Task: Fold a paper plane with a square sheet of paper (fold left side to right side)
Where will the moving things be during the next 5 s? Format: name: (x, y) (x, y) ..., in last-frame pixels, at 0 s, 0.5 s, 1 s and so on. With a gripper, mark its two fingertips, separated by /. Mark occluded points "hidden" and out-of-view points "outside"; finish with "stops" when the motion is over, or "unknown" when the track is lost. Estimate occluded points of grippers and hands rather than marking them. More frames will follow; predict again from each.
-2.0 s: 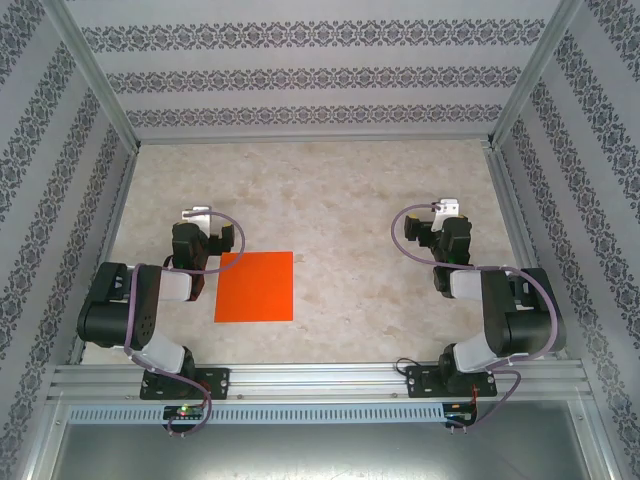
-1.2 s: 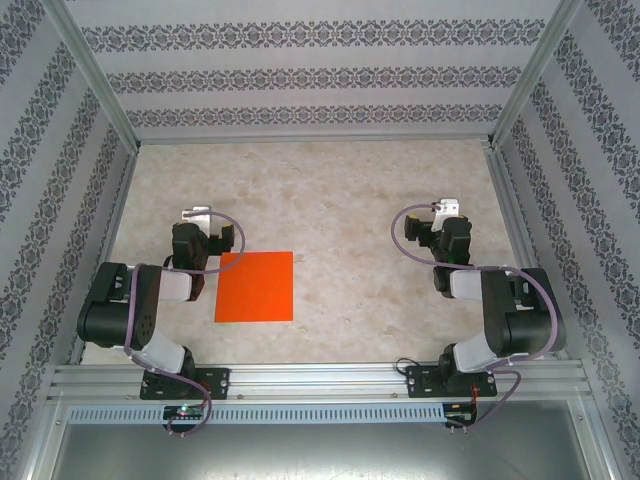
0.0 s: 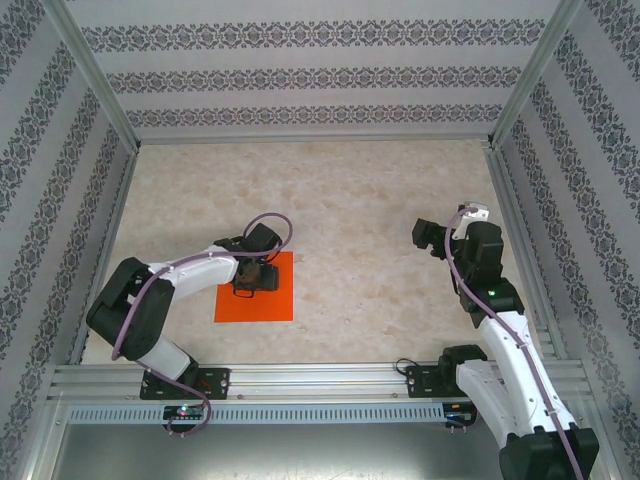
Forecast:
orange square paper: (255, 286) (275, 272) (296, 262) (317, 252) (329, 246) (329, 246) (327, 244) (333, 234) (343, 218) (347, 212) (339, 221)
robot's left gripper: (251, 283)/(271, 283) (271, 270)/(290, 272) (318, 241)/(335, 243) (323, 244)/(341, 246) (297, 244)/(314, 243) (297, 252)/(312, 251) (297, 252)/(312, 251) (296, 253)/(311, 251) (275, 232)/(292, 227) (284, 203)/(296, 208) (299, 207)/(302, 216)
robot's right gripper: (422, 221)/(457, 229) (423, 223)/(458, 231) (424, 225)/(458, 234) (412, 225)/(446, 233) (361, 230)/(393, 233) (347, 230)/(378, 233) (337, 235)/(366, 237) (334, 242)/(347, 243) (336, 219)/(341, 220) (346, 213)/(348, 211) (342, 220)/(343, 216)

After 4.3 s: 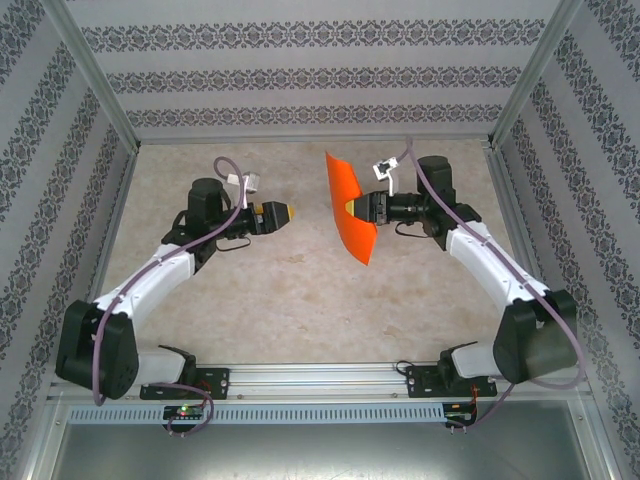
orange square paper: (350, 208) (342, 217) (334, 227) (325, 241) (315, 263) (312, 265) (313, 265) (319, 263) (323, 263) stops
robot's left gripper: (278, 212)/(293, 212) (291, 200)/(298, 211) (300, 214)/(301, 215) (298, 239)/(299, 239) (290, 263)/(291, 263) (287, 263)/(287, 263) (286, 257)/(290, 256) (309, 250)/(321, 248) (318, 257)/(326, 256) stops
robot's right gripper: (346, 207)/(349, 207) (343, 220)/(343, 216) (350, 211)/(354, 206) (368, 217)/(391, 214) (365, 234)/(371, 235) (344, 255)/(345, 255) (342, 263)/(343, 263) (342, 263)/(343, 263) (342, 245)/(347, 246) (327, 245)/(334, 249) (327, 250)/(329, 251)

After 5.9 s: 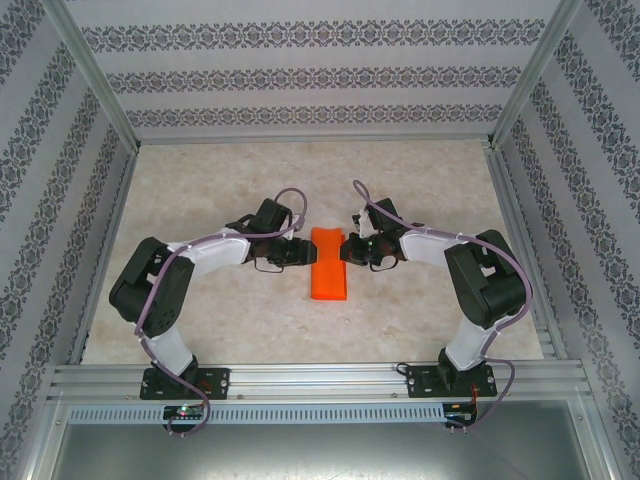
robot's right gripper: (340, 257)/(340, 258) (342, 259)/(343, 259) (343, 260)/(344, 260) (350, 251)/(362, 253) (369, 242)/(391, 250) (368, 237)/(391, 246) (368, 236)/(391, 246) (362, 246)/(377, 253) (350, 252)/(358, 256) (349, 254)/(355, 256) (364, 242)/(370, 245)

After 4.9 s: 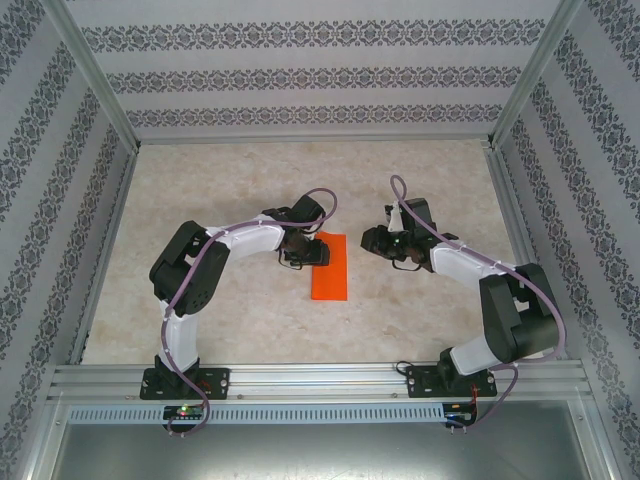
robot's left gripper: (310, 264)/(324, 264) (310, 264)/(322, 264) (310, 264)/(323, 264) (310, 264)/(323, 264) (310, 264)/(323, 264) (310, 264)/(323, 264) (310, 264)/(323, 264) (310, 263)/(324, 264) (309, 250)/(325, 251) (325, 262)/(334, 262) (319, 265)/(328, 265)
robot's right gripper: (361, 242)/(368, 245) (365, 244)/(371, 247) (365, 246)/(371, 249) (365, 246)/(371, 249) (365, 246)/(371, 249) (345, 258)/(345, 258) (344, 265)/(344, 265) stops

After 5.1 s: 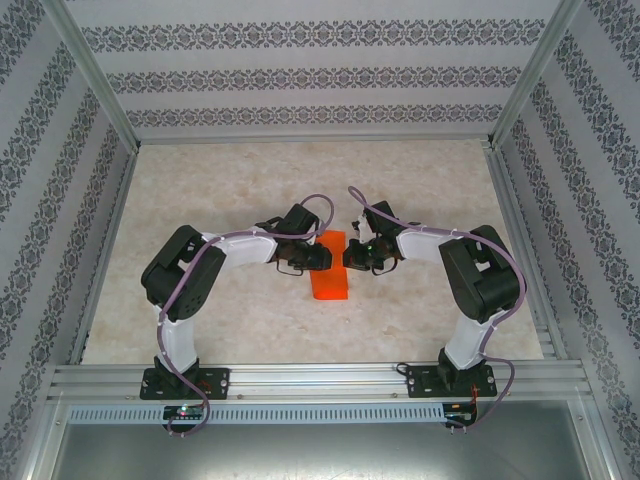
robot's left gripper: (319, 265)/(328, 265) (300, 264)/(309, 264) (323, 255)/(331, 256) (321, 259)/(329, 259) (316, 256)/(323, 256) (299, 251)/(306, 250) (323, 257)/(329, 256) (324, 261)/(330, 261) stops
robot's right gripper: (345, 265)/(345, 265) (345, 265)/(345, 265) (345, 265)/(345, 265) (345, 265)/(345, 265) (345, 265)/(345, 265) (345, 265)/(345, 265) (344, 265)/(345, 265) (344, 264)/(344, 264) (341, 241)/(341, 241) (336, 244)/(336, 244) (336, 245)/(336, 245)

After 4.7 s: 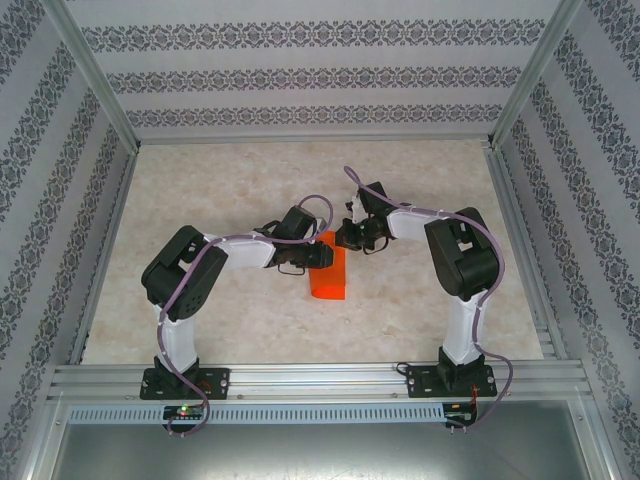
robot's left gripper: (324, 261)/(332, 261) (322, 263)/(329, 263) (319, 271)/(324, 272) (314, 289)/(318, 290) (320, 282)/(324, 283) (324, 288)/(328, 289) (321, 310)/(324, 311) (320, 279)/(324, 280) (328, 276)/(331, 276) stops
robot's right gripper: (336, 245)/(337, 245) (336, 245)/(336, 245) (336, 246)/(336, 246) (336, 247)/(336, 247) (336, 247)/(336, 247) (336, 247)/(336, 247) (337, 247)/(338, 247) (338, 247)/(338, 247) (337, 247)/(337, 247) (338, 237)/(339, 237) (350, 282)/(350, 282)

